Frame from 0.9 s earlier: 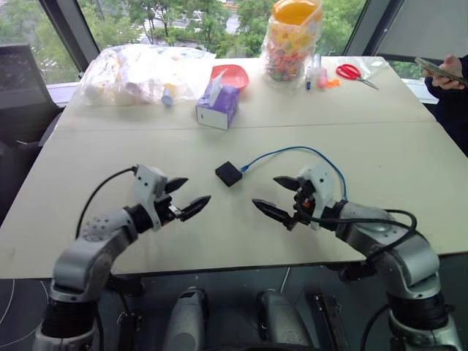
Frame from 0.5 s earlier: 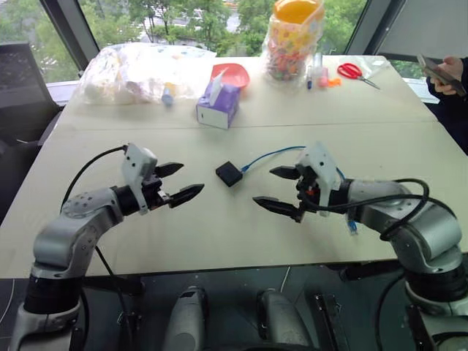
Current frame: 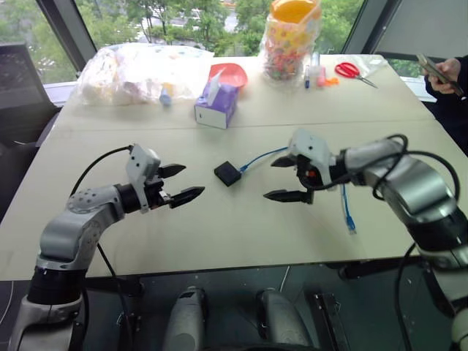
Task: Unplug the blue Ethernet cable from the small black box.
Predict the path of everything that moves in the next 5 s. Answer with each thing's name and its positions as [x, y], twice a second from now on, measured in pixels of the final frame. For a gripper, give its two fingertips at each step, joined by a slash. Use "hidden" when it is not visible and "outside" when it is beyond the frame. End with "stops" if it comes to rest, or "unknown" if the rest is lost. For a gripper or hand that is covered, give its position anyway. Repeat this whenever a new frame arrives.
small black box: [229, 174] [229, 174] [224, 166] [218, 158] [215, 154] [216, 155] [206, 161] [202, 155] stops
blue Ethernet cable: [320, 155] [320, 155] [318, 157] [315, 159] [314, 162] [315, 163] [305, 170] [304, 173] stops
left robot gripper: [186, 167]/[205, 188] [179, 169]/[200, 189] [190, 161]/[209, 181] [202, 154]/[217, 173] [213, 148]/[227, 167] [221, 152]/[229, 163] [213, 160]/[219, 169] [209, 153]/[216, 164] stops
right robot gripper: [270, 165]/[263, 195] [244, 157]/[248, 186] [239, 155]/[242, 176] [234, 153]/[236, 165] [231, 151]/[233, 159] [233, 152]/[234, 159] [232, 154]/[230, 176] [230, 151]/[225, 179] [229, 154]/[222, 175] [227, 157]/[219, 171] [222, 160]/[219, 168]

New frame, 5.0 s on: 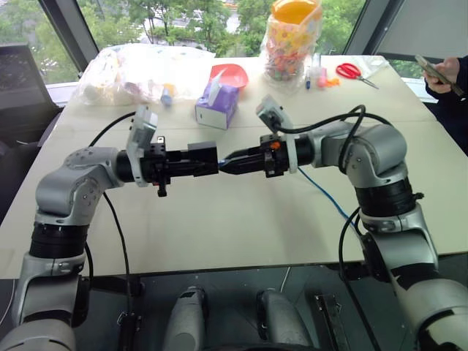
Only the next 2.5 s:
small black box: [203, 157] [202, 159] [173, 162] [209, 156] [231, 156] [230, 161]
blue Ethernet cable: [306, 175] [306, 180] [333, 169] [340, 172] stops
left robot gripper: [211, 156]/[217, 167] [209, 157]/[216, 169] [181, 159]/[187, 170] [212, 154]/[219, 163] [229, 154]/[237, 164] [218, 158]/[233, 178]
right robot gripper: [222, 160]/[219, 168] [221, 162]/[218, 169] [259, 124]/[257, 128] [272, 127]/[268, 133] [300, 135]/[275, 144] [292, 153]/[268, 168]

